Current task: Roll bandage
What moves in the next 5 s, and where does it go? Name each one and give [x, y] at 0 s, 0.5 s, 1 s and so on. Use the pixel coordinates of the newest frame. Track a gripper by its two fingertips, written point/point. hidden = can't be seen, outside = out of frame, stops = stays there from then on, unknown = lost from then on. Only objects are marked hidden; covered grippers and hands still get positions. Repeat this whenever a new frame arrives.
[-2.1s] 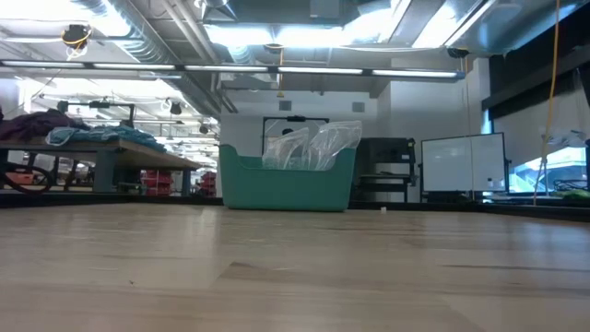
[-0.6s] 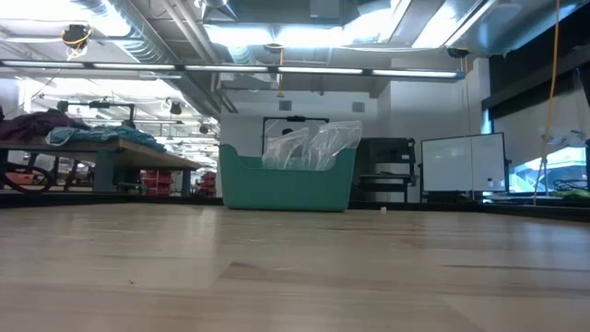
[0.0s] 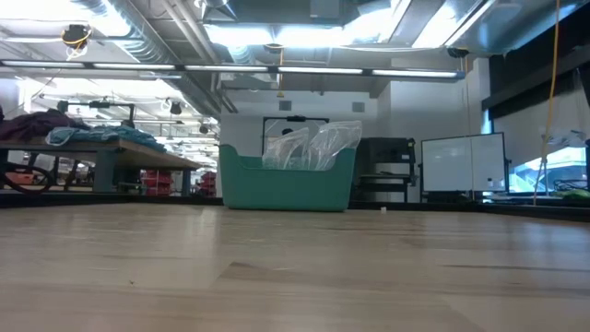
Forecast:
blue bandage roll: hidden hidden hidden hidden hidden hidden hidden hidden [186, 181] [212, 179] [239, 175]
robot's left gripper: outside outside outside outside outside outside outside [255, 58]/[255, 58] [181, 175]/[180, 175] [212, 173]/[213, 173] [229, 172]/[235, 171]
robot's right gripper: outside outside outside outside outside outside outside outside [415, 30]/[405, 37] [429, 54]/[415, 57] [456, 68]/[434, 71]

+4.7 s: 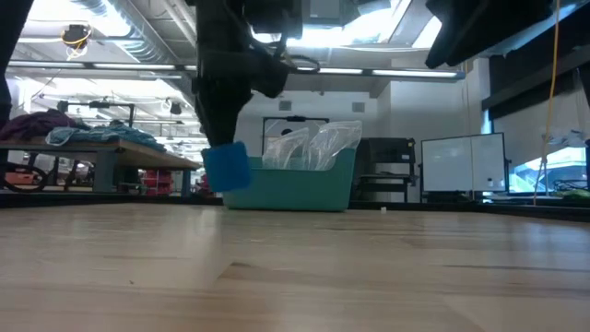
blue bandage roll: [227, 167] [249, 183] [299, 157] [360, 103] [371, 97] [368, 100] [366, 101] [366, 101] [356, 110] [343, 120] [331, 130]
robot's left gripper: [222, 157]/[226, 156] [243, 173]/[248, 172] [285, 150]/[292, 147] [343, 103]/[353, 94] [356, 91]/[367, 80] [352, 96]/[363, 87] [350, 97]/[360, 89] [350, 96]/[360, 89] [352, 95]/[359, 90] [334, 114]/[338, 108] [328, 114]/[331, 109]
robot's right gripper: [446, 65]/[429, 68] [442, 102]/[423, 101] [358, 28]/[351, 31] [356, 69]/[347, 71] [356, 68]/[347, 71] [355, 70]/[347, 73] [355, 70]/[346, 72] [356, 70]/[347, 72] [356, 71]/[347, 73] [339, 39]/[333, 46] [328, 99]/[330, 106]

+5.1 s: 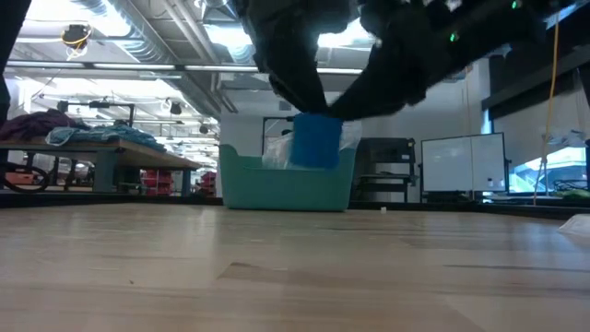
blue bandage roll: [316, 141] [290, 193] [281, 202] [284, 202] [288, 200] [288, 203] [289, 203] [291, 202] [293, 202] [296, 201] [299, 202]
clear plastic zip bag: [581, 226] [579, 226] [579, 226] [529, 227] [474, 228] [462, 230] stops
robot's left gripper: [325, 117]/[327, 112] [305, 92]/[305, 86] [350, 116]/[356, 109] [330, 141]/[334, 137] [339, 140]/[345, 137] [366, 217]/[372, 218] [380, 228]/[386, 228] [354, 157]/[359, 158] [359, 229]/[365, 232] [347, 159]/[351, 157] [328, 199]/[335, 198]
robot's right gripper: [324, 122]/[327, 126] [373, 115]/[368, 121] outside outside [420, 195]/[412, 195] [535, 183]/[524, 188] [475, 228]/[472, 220] [457, 184]/[453, 181] [485, 232]/[484, 226] [432, 181]/[429, 174] [419, 211]/[420, 208]

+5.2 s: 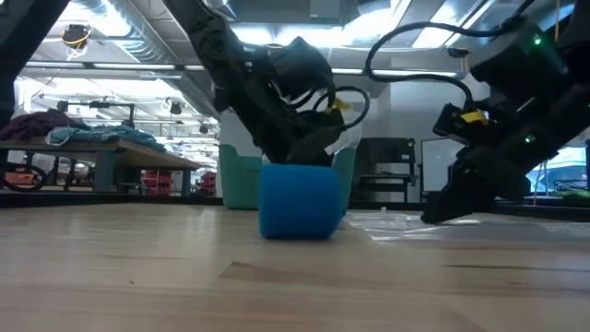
clear plastic zip bag: [466, 227] [466, 226] [466, 228] [466, 228] [466, 228] [442, 193] [429, 166] [444, 149] [410, 155] [363, 167] [361, 166]
robot's left gripper: [330, 216]/[337, 217] [329, 198]/[335, 200] [316, 211]/[320, 209] [322, 222]/[327, 222] [312, 232]/[312, 232] [316, 165]/[316, 165] [320, 101]/[320, 101] [327, 79]/[327, 79] stops
robot's right gripper: [423, 224]/[424, 221] [416, 235]/[416, 231] [417, 236]/[417, 233] [416, 235]/[416, 231] [415, 234]/[415, 231] [390, 106]/[385, 120] [330, 6]/[332, 18] [341, 57]/[340, 67] [326, 78]/[329, 86] [330, 70]/[333, 76] [333, 84]/[335, 90]

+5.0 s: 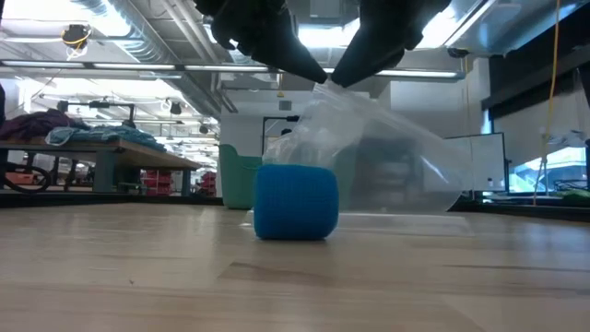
clear plastic zip bag: [361, 166] [370, 167] [387, 169] [398, 170] [398, 170] [398, 170] [382, 172] [361, 176] [364, 177] stops
robot's left gripper: [325, 80]/[325, 80] [325, 79]/[325, 79] [322, 83]/[322, 83] [326, 101]/[326, 99] [335, 113]/[334, 111] [346, 118]/[346, 118] [344, 117]/[344, 117] [339, 103]/[339, 103] [347, 90]/[348, 89] [354, 92]/[356, 85] [356, 99]/[358, 97]
robot's right gripper: [333, 84]/[335, 90] [326, 95]/[327, 97] [348, 113]/[348, 114] [348, 112]/[348, 113] [347, 112]/[347, 113] [348, 112]/[348, 113] [353, 114]/[352, 115] [368, 125]/[367, 126] [356, 117]/[356, 118] stops

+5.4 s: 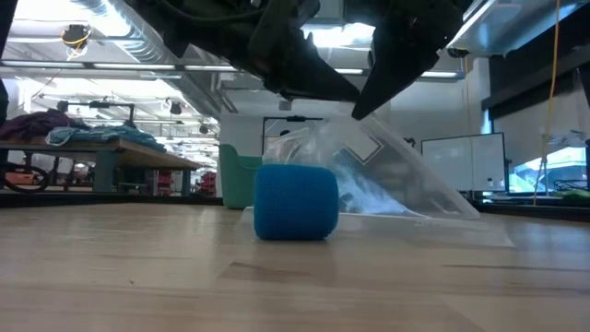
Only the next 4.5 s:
clear plastic zip bag: [367, 178] [428, 178] [430, 179] [456, 177] [421, 181] [414, 180] [421, 175] [418, 162] [380, 164] [341, 166]
robot's left gripper: [356, 100]/[356, 100] [340, 124]/[340, 124] [314, 154]/[314, 154] [313, 151]/[313, 151] [354, 105]/[359, 98] [351, 151]/[355, 150] [325, 177]/[325, 177] [293, 177]/[293, 178] [320, 76]/[322, 70] [341, 120]/[342, 115]
robot's right gripper: [356, 117]/[356, 118] [370, 127]/[369, 127] [425, 146]/[423, 146] [452, 135]/[450, 135] [430, 141]/[428, 141] [418, 138]/[416, 138] [433, 134]/[431, 134] [444, 105]/[442, 106] [422, 133]/[421, 133] [386, 128]/[386, 129]

